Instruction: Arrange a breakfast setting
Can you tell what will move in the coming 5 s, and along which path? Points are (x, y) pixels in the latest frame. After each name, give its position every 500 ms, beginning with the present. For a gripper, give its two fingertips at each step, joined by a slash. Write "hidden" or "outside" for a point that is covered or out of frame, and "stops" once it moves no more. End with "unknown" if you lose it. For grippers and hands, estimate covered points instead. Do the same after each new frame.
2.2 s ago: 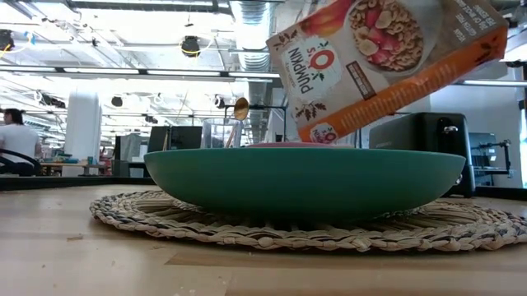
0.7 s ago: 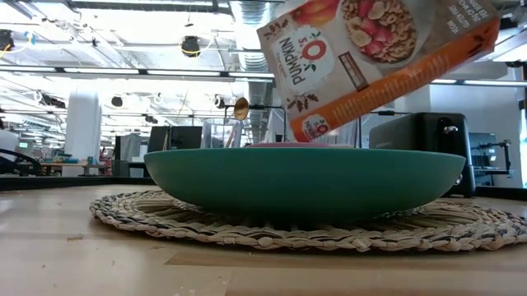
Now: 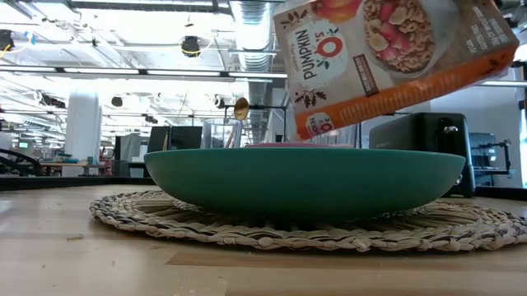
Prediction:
orange Pumpkin O's cereal box: (394, 48) (412, 45) (420, 39) (411, 16) hidden hidden hidden hidden hidden hidden hidden
robot's right gripper: (447, 0)/(442, 27) (469, 8)/(456, 37) (480, 13)/(465, 43) (477, 2)/(460, 34) outside outside outside outside outside outside outside

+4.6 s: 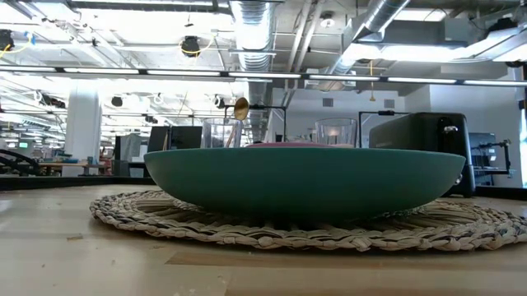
orange Pumpkin O's cereal box: hidden hidden hidden hidden (213, 9) (173, 48) (139, 83) (125, 100) (115, 108) stops
robot's left gripper: outside outside outside outside (157, 3)/outside (115, 54)/(130, 48) (106, 103)/(122, 102) (96, 131)/(114, 131) (87, 147)/(106, 147) stops

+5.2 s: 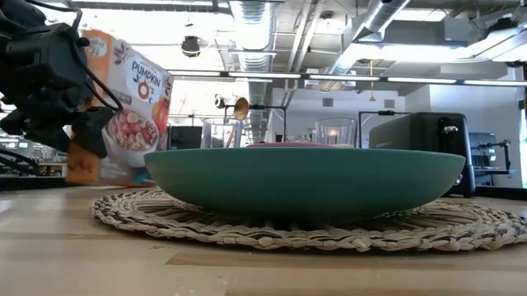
robot's left gripper: (79, 155)/(106, 157) (76, 158)/(101, 162) (78, 162)/(99, 166) (77, 156)/(93, 150) (106, 104)/(120, 71) (167, 27)/outside outside (240, 2)/outside (244, 16)/outside stops
robot's right gripper: outside outside outside outside outside outside outside (378, 23)/(392, 42) (402, 83)/(420, 84) (409, 110)/(425, 110) (416, 120)/(423, 119)

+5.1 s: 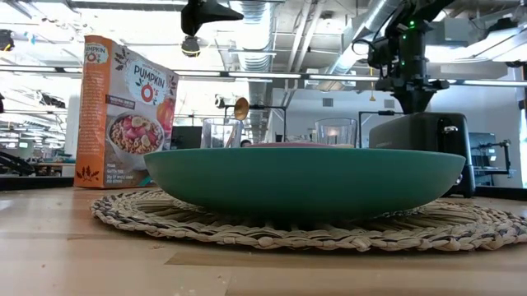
slice of toast: hidden hidden hidden (409, 124) (396, 90) (379, 35) hidden (338, 14) (322, 97) (312, 147) hidden
robot's left gripper: (243, 18)/outside (243, 17)/outside (243, 17)/outside (243, 17)/outside (243, 17)/outside (244, 12)/outside outside outside outside outside outside
robot's right gripper: (416, 121)/(423, 120) (417, 126)/(424, 125) (420, 127)/(424, 126) (417, 115)/(421, 115) (406, 82)/(409, 82) (387, 34)/(389, 37) outside (347, 11)/(347, 20) (316, 107)/(318, 114) (308, 154)/(312, 159) (305, 154)/(317, 170)

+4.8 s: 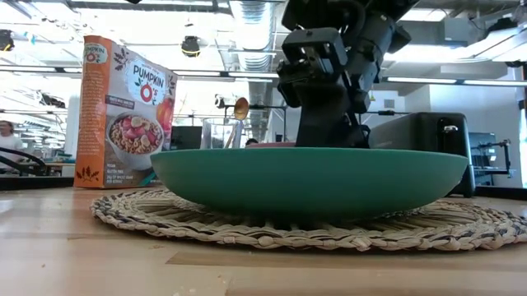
robot's right gripper: (305, 157)/(313, 167) (323, 81)/(331, 107) outside/(361, 21) outside outside outside outside outside outside outside outside

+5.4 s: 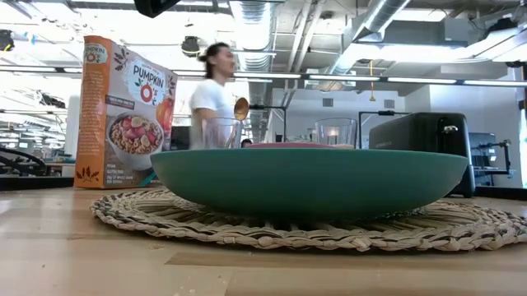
red apple: hidden hidden hidden (503, 39) (440, 71) (380, 119) (372, 140) (370, 159) stops
robot's right gripper: outside outside outside outside (413, 68)/(421, 91) (365, 111)/(377, 123) (359, 139)/(371, 145) (361, 159)/(370, 162) (355, 172)/(366, 174) (355, 173)/(365, 176) (360, 180)/(369, 181)

